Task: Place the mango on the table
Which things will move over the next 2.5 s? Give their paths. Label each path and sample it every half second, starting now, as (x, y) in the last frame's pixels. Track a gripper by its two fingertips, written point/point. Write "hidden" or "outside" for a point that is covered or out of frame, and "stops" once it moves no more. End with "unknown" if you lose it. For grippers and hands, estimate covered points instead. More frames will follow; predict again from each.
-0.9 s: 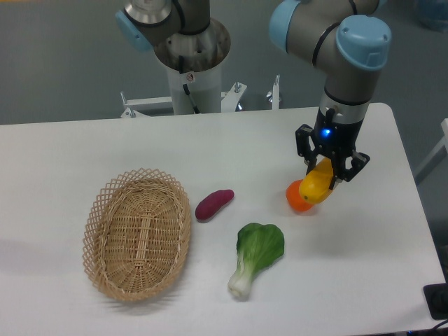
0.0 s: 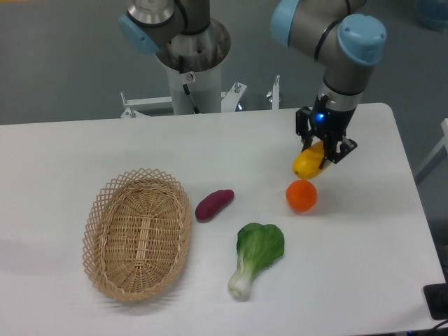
black two-finger gripper: (305, 153)/(323, 167) (302, 148)/(316, 163) (309, 145)/(320, 160) (309, 147)/(321, 162) (308, 147)/(323, 166) (309, 141)/(330, 169)

